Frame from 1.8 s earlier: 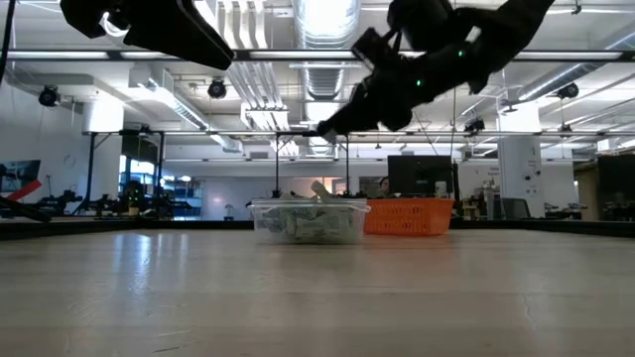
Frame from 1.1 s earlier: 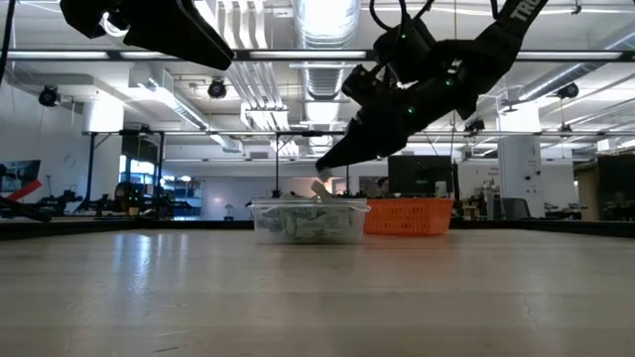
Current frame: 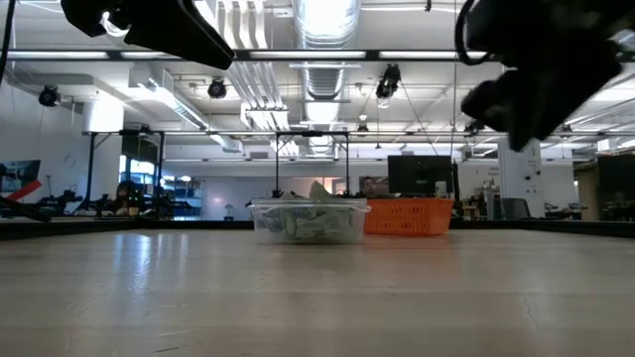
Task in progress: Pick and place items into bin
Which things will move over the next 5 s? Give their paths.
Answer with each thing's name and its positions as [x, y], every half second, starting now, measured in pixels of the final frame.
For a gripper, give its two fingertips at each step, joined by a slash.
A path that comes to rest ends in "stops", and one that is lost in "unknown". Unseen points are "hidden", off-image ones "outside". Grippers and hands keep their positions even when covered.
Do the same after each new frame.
robot's right gripper: [533, 139]/[514, 148] outside outside outside outside outside outside outside outside outside outside

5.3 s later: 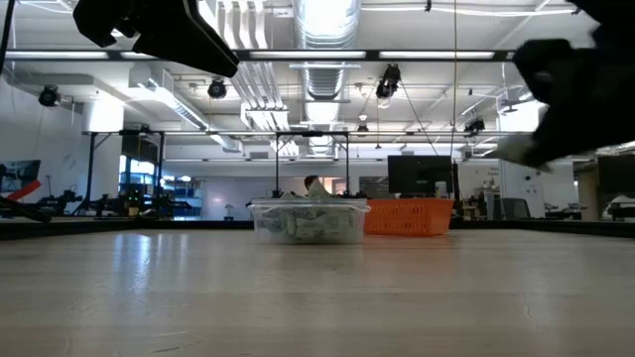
small white packet: [523, 153] [390, 121] [350, 128] [343, 158] [334, 174] [327, 190] stops
robot's left gripper: [236, 64]/[235, 70] [236, 64]/[235, 70] [236, 64]/[235, 70] [236, 64]/[235, 71] [237, 64]/[236, 71] [237, 64]/[236, 71] outside outside [228, 39]/[228, 37] [190, 58]/[189, 56] [179, 69]/[177, 66]
robot's right gripper: [527, 161]/[526, 161] [393, 125]/[393, 125] [352, 133]/[352, 133] [344, 162]/[344, 162] [334, 178]/[334, 178] [333, 177]/[334, 178] [364, 83]/[362, 86] [428, 15]/[419, 20] [466, 20]/[459, 25] [501, 38]/[494, 44] [499, 66]/[491, 72]

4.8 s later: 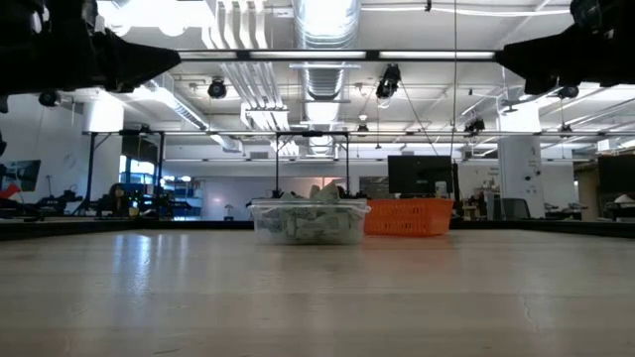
robot's left gripper: [181, 65]/[179, 62] [174, 71]/[171, 69] [166, 72]/[162, 70] [164, 71]/[157, 69] [164, 71]/[157, 69] [164, 72]/[158, 70] [164, 71]/[157, 68] [164, 76]/[158, 74] [164, 94]/[157, 93] [163, 101]/[154, 100] [164, 108]/[155, 108]
robot's right gripper: [501, 54]/[493, 60] [497, 77]/[490, 83] [501, 73]/[492, 79] [500, 85]/[492, 90] [499, 92]/[491, 98] [510, 97]/[498, 102] [510, 87]/[499, 91] [497, 104]/[491, 106] stops

